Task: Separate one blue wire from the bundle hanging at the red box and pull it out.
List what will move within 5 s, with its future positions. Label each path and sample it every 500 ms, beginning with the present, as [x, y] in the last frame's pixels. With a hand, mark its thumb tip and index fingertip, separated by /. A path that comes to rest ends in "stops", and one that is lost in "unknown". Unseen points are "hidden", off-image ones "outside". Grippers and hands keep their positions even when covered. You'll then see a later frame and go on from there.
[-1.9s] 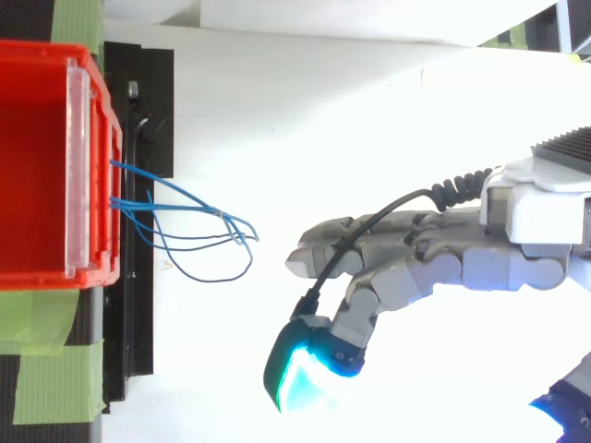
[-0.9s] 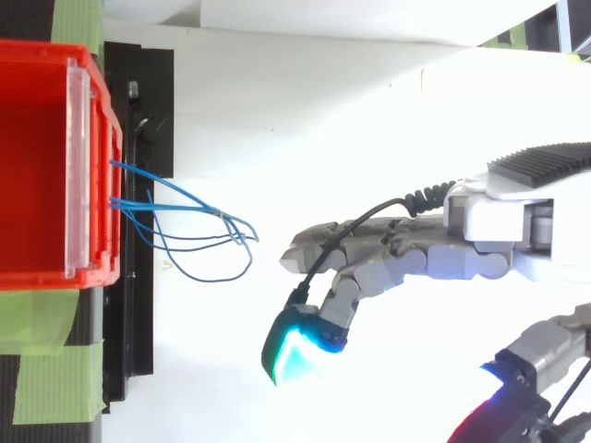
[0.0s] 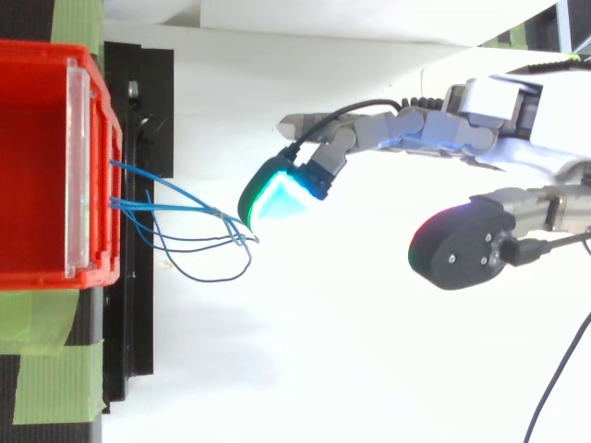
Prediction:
blue wire with yellow tag: [196, 217] [196, 217] [196, 217] [196, 217] [196, 217] [196, 217] [195, 216] [194, 212] [189, 203] stops
blue wire: [181, 222] [181, 222] [181, 222] [181, 222] [181, 222] [181, 222] [181, 222] [181, 218] [176, 211] stops
five-fingered robot hand: [410, 256]/[253, 232] [417, 159]/[273, 158] [421, 111]/[284, 117] [293, 181]/[199, 161] [270, 216]/[176, 193] [245, 257]/[168, 222] [226, 291]/[161, 247] [227, 295]/[162, 256] [225, 278]/[165, 241] [222, 261]/[171, 226] [221, 257]/[172, 230]

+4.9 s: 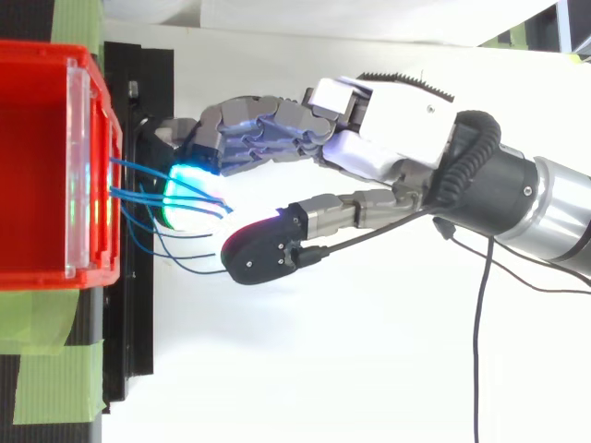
blue wire with yellow tag: [187, 206] [191, 202] [193, 204] [195, 207] [198, 211] [204, 224] [209, 231] [221, 229] stops
blue wire: [175, 214] [179, 213] [182, 217] [186, 222] [190, 228] [198, 245] [199, 262] [202, 268] [206, 269] stops
blue wire: [174, 226] [175, 227] [179, 230] [182, 232] [187, 237] [194, 252] [194, 268] [198, 276] [202, 278] stops
five-fingered robot hand: [222, 258]/[173, 230] [219, 254]/[167, 229] [216, 248]/[166, 232] [213, 243]/[165, 235] [212, 241]/[165, 241] [219, 259]/[171, 260] [223, 281]/[175, 280] [229, 291]/[179, 290] [235, 294]/[183, 294] [235, 293]/[184, 294] [237, 293]/[184, 299]

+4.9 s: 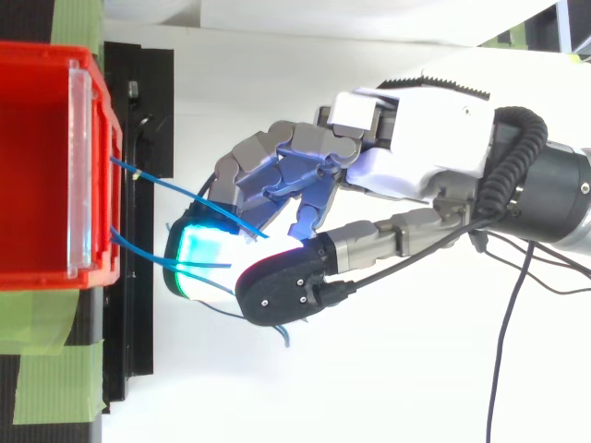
blue wire with yellow tag: [220, 231] [229, 231] [244, 233] [243, 230] [246, 224] [258, 213] [262, 203] stops
blue wire: [205, 274] [213, 271] [228, 273] [226, 269] [229, 262] [241, 250] [246, 240] [247, 237] stops
blue wire: [202, 281] [210, 281] [225, 283] [223, 277] [224, 268] [235, 256] [240, 244] [241, 241] stops
five-fingered robot hand: [236, 294]/[184, 298] [239, 288]/[185, 301] [241, 280]/[189, 301] [242, 277]/[193, 302] [257, 277]/[205, 298] [278, 266]/[223, 278] [284, 255]/[233, 263] [286, 261]/[235, 260] [294, 282]/[235, 260] [295, 276]/[236, 260] [290, 259]/[238, 259]

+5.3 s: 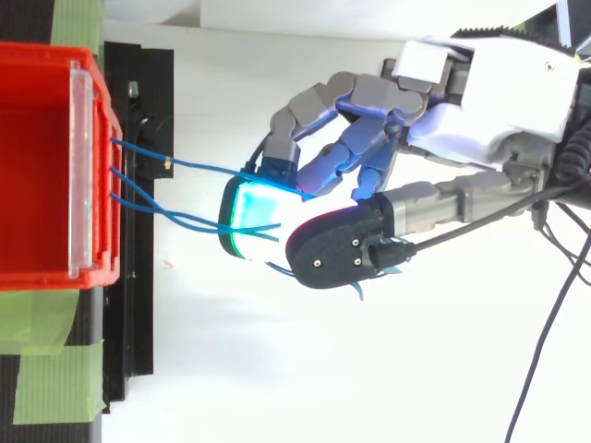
blue wire: [243, 236] [240, 238] [239, 242] [236, 245] [237, 245] [235, 245] [235, 245] [235, 245] [234, 243] [232, 242] [218, 240]
five-fingered robot hand: [286, 254]/[239, 258] [296, 293]/[242, 261] [293, 259]/[242, 260] [288, 245]/[243, 261] [285, 245]/[243, 262] [286, 252]/[244, 263] [289, 261]/[245, 264] [288, 264]/[246, 265] [290, 271]/[246, 264] stops

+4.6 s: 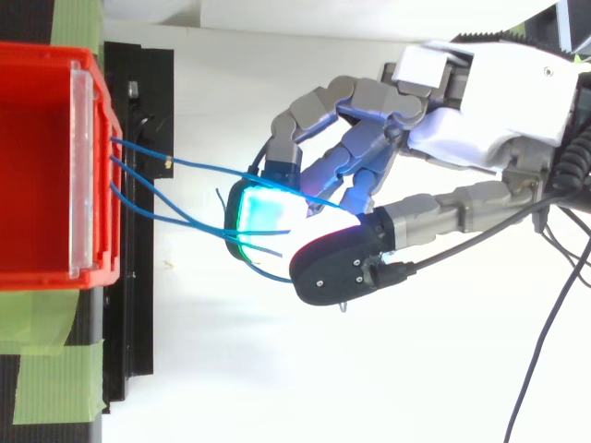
blue wire with yellow tag: [261, 199] [262, 199] [263, 198] [264, 195] [265, 188] [264, 176] [266, 165] [268, 161] [270, 161] [270, 161] [276, 153]
blue wire: [240, 236] [244, 238] [247, 239] [251, 239] [254, 233] [253, 225] [253, 217] [253, 214] [251, 213] [252, 215] [259, 211]
blue wire: [232, 242] [215, 240] [198, 238] [189, 236] [189, 234] [187, 234] [188, 233] [189, 226] [189, 216] stops
five-fingered robot hand: [290, 275]/[246, 263] [293, 270]/[245, 262] [296, 265]/[243, 262] [294, 248]/[243, 260] [286, 222]/[243, 250] [281, 214]/[241, 230] [279, 214]/[241, 214] [281, 225]/[242, 206] [285, 242]/[242, 205] [284, 235]/[242, 205] [284, 213]/[250, 194]

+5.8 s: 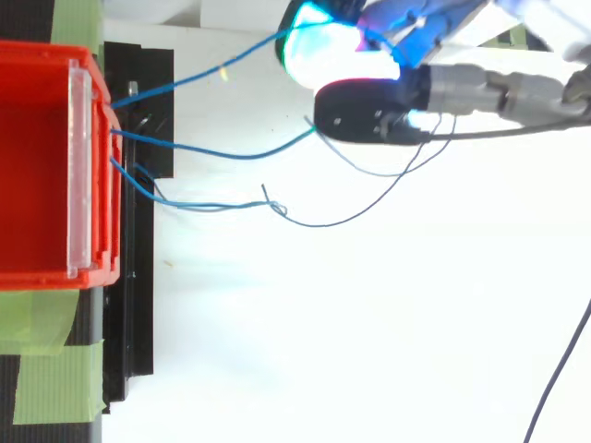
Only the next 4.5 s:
blue wire with yellow tag: [308, 81] [318, 65] [328, 48] [326, 35] [323, 51] [328, 74] [325, 65] [329, 78] [319, 116] [312, 172]
blue wire: [295, 163] [247, 179] [199, 195] [184, 243] [184, 236] [186, 240] stops
blue wire: [194, 200] [184, 205] [175, 210] [174, 251] [170, 240] [170, 244] stops
five-fingered robot hand: [315, 113]/[295, 81] [329, 66]/[309, 47] [343, 19]/[322, 14] [348, 6]/[330, 0] [353, 32]/[334, 0] [355, 64]/[343, 9] [356, 56]/[343, 4] [355, 46]/[339, 13] [358, 107]/[339, 83] [367, 185]/[340, 162]

